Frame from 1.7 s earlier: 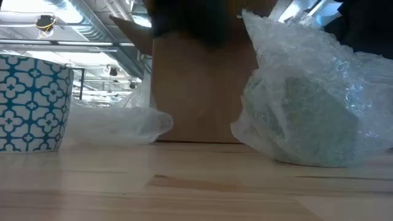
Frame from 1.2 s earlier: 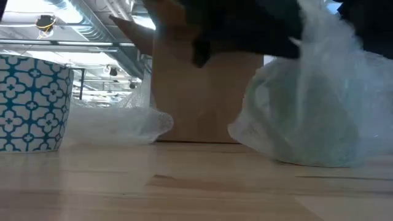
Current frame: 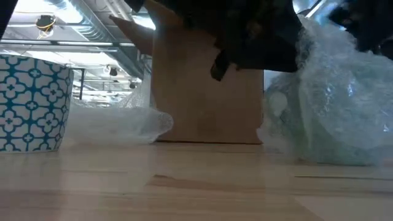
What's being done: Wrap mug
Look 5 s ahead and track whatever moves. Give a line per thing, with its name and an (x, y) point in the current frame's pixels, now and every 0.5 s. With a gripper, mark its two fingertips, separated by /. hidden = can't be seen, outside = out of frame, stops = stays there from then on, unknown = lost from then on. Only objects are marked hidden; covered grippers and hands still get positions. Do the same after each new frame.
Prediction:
green mug: (331, 118) (329, 117) (314, 114) (315, 114) (316, 114) (317, 114) (318, 114) (318, 114) stops
clear bubble wrap sheet: (333, 98) (333, 94) (311, 96) (311, 100) (310, 106) (311, 106) (312, 105) (313, 105) (314, 106) (315, 107) (316, 108)
left gripper: (323, 54)/(313, 69) (320, 58)/(311, 70) (314, 72)/(305, 77) (314, 72)/(305, 77) (312, 70)/(304, 76) (285, 45)/(273, 57) (303, 47)/(286, 57) (322, 48)/(299, 57) (328, 54)/(307, 61) (327, 62)/(311, 68) (326, 70)/(315, 76)
right gripper: (346, 56)/(364, 68) (357, 56)/(373, 70) (330, 47)/(350, 91) (299, 40)/(325, 49) (300, 47)/(311, 56) (302, 44)/(312, 55) (303, 45)/(313, 56) (304, 47)/(314, 57) (304, 49)/(314, 58) (303, 51)/(314, 60) (301, 54)/(313, 62)

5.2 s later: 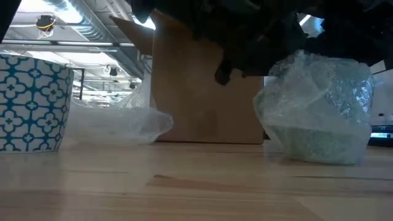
green mug: (321, 114) (326, 114) (333, 114) (334, 114) (334, 114) (335, 114) (335, 114) (334, 114) (332, 114) (330, 113) (323, 111)
clear bubble wrap sheet: (316, 109) (320, 109) (329, 108) (330, 108) (330, 108) (330, 108) (331, 108) (330, 107) (328, 106) (324, 104) (314, 102)
left gripper: (325, 73)/(317, 79) (330, 74)/(321, 80) (339, 74)/(331, 80) (340, 74)/(332, 80) (340, 74)/(332, 80) (342, 73)/(333, 80) (343, 73)/(335, 80) (345, 69)/(336, 76) (350, 63)/(340, 71) (358, 59)/(346, 66) (347, 54)/(335, 61)
right gripper: (301, 55)/(313, 63) (304, 55)/(316, 64) (312, 54)/(324, 64) (313, 54)/(325, 64) (313, 54)/(326, 64) (315, 56)/(328, 64) (316, 58)/(330, 65) (329, 56)/(347, 70) (347, 53)/(368, 79) (360, 52)/(378, 88) (354, 46)/(373, 82)

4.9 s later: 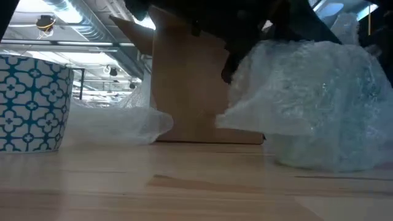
green mug: (324, 112) (317, 109) (313, 108) (314, 110) (315, 110) (316, 110) (317, 110) (316, 110) (318, 108) (316, 103) (314, 101)
clear bubble wrap sheet: (316, 103) (310, 102) (308, 102) (308, 102) (307, 100) (307, 102) (308, 103) (308, 104) (310, 100) (310, 96) (309, 95)
left gripper: (350, 54)/(338, 61) (337, 55)/(325, 62) (332, 55)/(321, 61) (330, 48)/(318, 55) (315, 26)/(304, 37) (316, 45)/(306, 52) (319, 53)/(309, 59) (319, 54)/(309, 60) (304, 25)/(296, 32) (278, 27)/(268, 46) (259, 37)/(246, 56)
right gripper: (358, 48)/(378, 87) (338, 37)/(353, 63) (325, 25)/(339, 47) (325, 20)/(341, 48) (330, 30)/(340, 53) (321, 48)/(334, 56) (333, 50)/(345, 60) (322, 50)/(335, 59) (306, 39)/(321, 51) (298, 36)/(314, 50) (297, 40)/(313, 52)

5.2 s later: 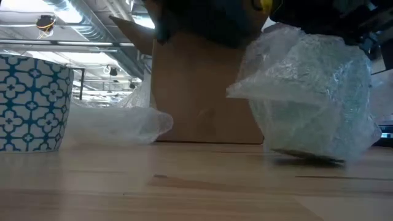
green mug: (314, 101) (314, 101) (314, 102) (314, 109) (314, 112) (315, 112) (316, 113) (317, 113) stops
clear bubble wrap sheet: (309, 95) (313, 95) (315, 97) (316, 105) (316, 109) (317, 109) (319, 109) (320, 110) stops
left gripper: (254, 35)/(240, 48) (296, 26)/(284, 42) (322, 37)/(303, 46) (325, 58)/(309, 65) (324, 66)/(311, 72) (325, 66)/(313, 72) (326, 67)/(314, 73) stops
right gripper: (297, 39)/(313, 52) (298, 39)/(314, 52) (303, 44)/(318, 56) (315, 60)/(329, 67) (321, 69)/(335, 72) (323, 69)/(336, 73) (324, 69)/(337, 73) (325, 69)/(338, 72) stops

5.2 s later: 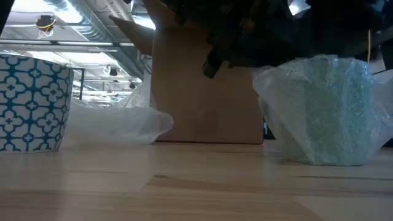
green mug: (320, 113) (320, 113) (318, 113) (318, 113) (317, 113) (315, 113) (314, 113) (314, 113) (315, 113) (325, 109) (332, 68)
clear bubble wrap sheet: (323, 110) (323, 110) (321, 110) (321, 110) (319, 110) (317, 110) (316, 110) (316, 110) (317, 110) (325, 104) (330, 63)
left gripper: (329, 67)/(317, 73) (329, 67)/(317, 73) (328, 67)/(315, 74) (327, 68)/(315, 74) (326, 68)/(314, 74) (325, 69)/(314, 75) (324, 69)/(313, 75) (324, 69)/(313, 75) (324, 67)/(313, 74) (326, 33)/(312, 49) outside
right gripper: (326, 66)/(339, 71) (324, 71)/(336, 75) (326, 68)/(339, 72) (327, 67)/(340, 71) (325, 68)/(338, 72) (323, 67)/(336, 71) (325, 63)/(338, 68) (317, 66)/(355, 68) (319, 105)/(357, 120) (330, 119)/(366, 136) (337, 79)/(373, 93)

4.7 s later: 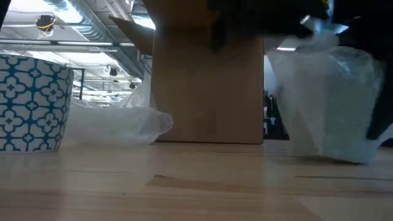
green mug: (330, 107) (334, 42) hidden hidden hidden hidden hidden hidden hidden hidden hidden
clear bubble wrap sheet: (329, 101) (332, 38) hidden hidden (279, 3) hidden hidden hidden hidden hidden hidden
open cardboard box: (208, 75) (208, 75) (208, 75) (208, 75) (208, 75) (208, 75) (208, 75) (206, 75) (206, 75) (210, 73) (218, 70)
left gripper: (327, 17)/(312, 36) outside outside outside outside outside outside outside outside outside (186, 21)/(175, 17)
right gripper: (335, 121)/(370, 138) (338, 51)/(374, 63) outside outside outside outside (233, 34)/(246, 45) (219, 43)/(233, 53) (218, 39)/(235, 49) (226, 51)/(246, 62) (231, 49)/(254, 61)

